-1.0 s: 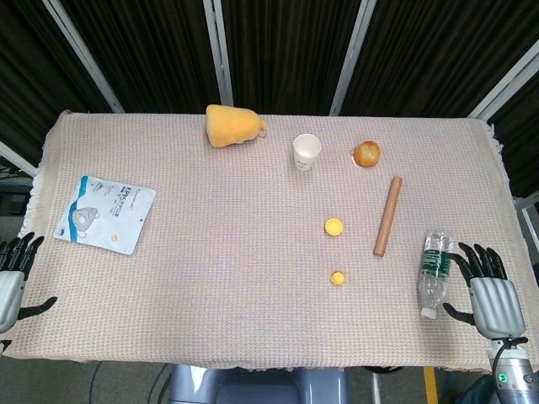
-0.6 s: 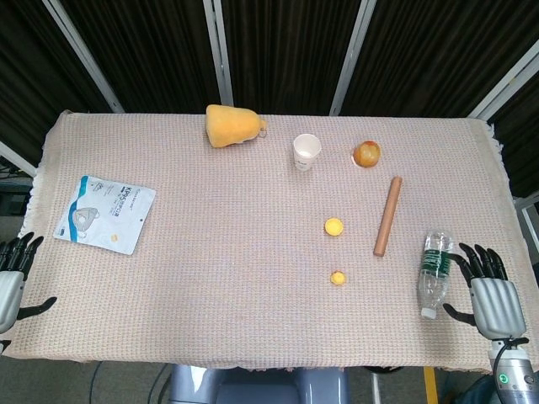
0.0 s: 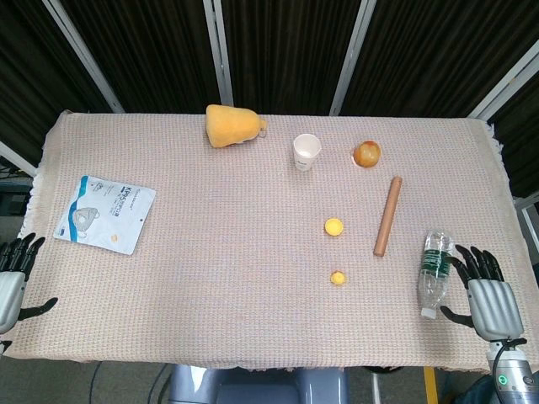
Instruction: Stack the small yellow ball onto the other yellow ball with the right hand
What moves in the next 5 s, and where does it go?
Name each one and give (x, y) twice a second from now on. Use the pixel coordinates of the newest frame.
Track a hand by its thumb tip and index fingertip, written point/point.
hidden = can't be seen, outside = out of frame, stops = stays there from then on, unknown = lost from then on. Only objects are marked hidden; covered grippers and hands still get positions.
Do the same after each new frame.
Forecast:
small yellow ball: (338, 278) (338, 278) (338, 278) (338, 278) (338, 278) (338, 278) (338, 278) (338, 277) (340, 275) (341, 274) (334, 265)
left robot hand: (57, 299)/(45, 237) (56, 298)/(43, 237) (60, 295)/(44, 234) (68, 295)/(53, 233) (69, 295)/(55, 234) (71, 296)/(57, 235) (71, 296)/(58, 235) (74, 296)/(61, 235) (75, 296)/(65, 239) stops
right robot hand: (440, 306)/(446, 258) (416, 296)/(417, 251) (352, 300)/(347, 256) (325, 292)/(319, 254) (324, 287)/(320, 260) (328, 290)/(325, 266) (330, 289)/(328, 272) (334, 286)/(333, 271) (338, 283)/(338, 268) (340, 281)/(339, 267) (333, 273)/(333, 258)

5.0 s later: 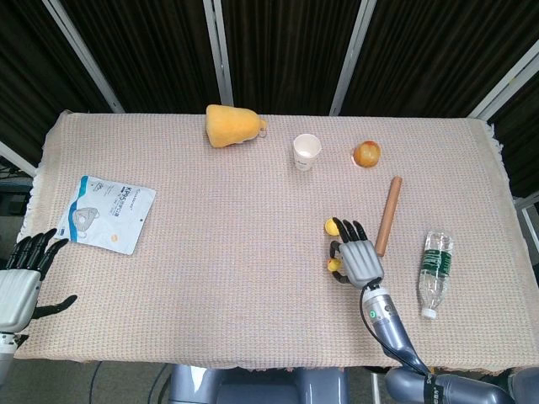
small yellow ball: (334, 265) (318, 249) (320, 238) (325, 230) (329, 226) (331, 222) (332, 218) stops
left robot hand: (77, 296)/(68, 239) (81, 295)/(72, 239) (84, 298)/(77, 241) (86, 300)/(80, 243) (87, 301)/(82, 244) (89, 301)/(84, 244) stops
right robot hand: (333, 273)/(333, 258) (318, 257)/(317, 242) (319, 245)/(318, 230) (324, 237)/(323, 222) (328, 233)/(327, 219) (331, 229)/(329, 215) (332, 225)/(330, 211) (332, 225)/(330, 210) (335, 222)/(332, 208) (339, 221)/(335, 205) (344, 220)/(339, 201)

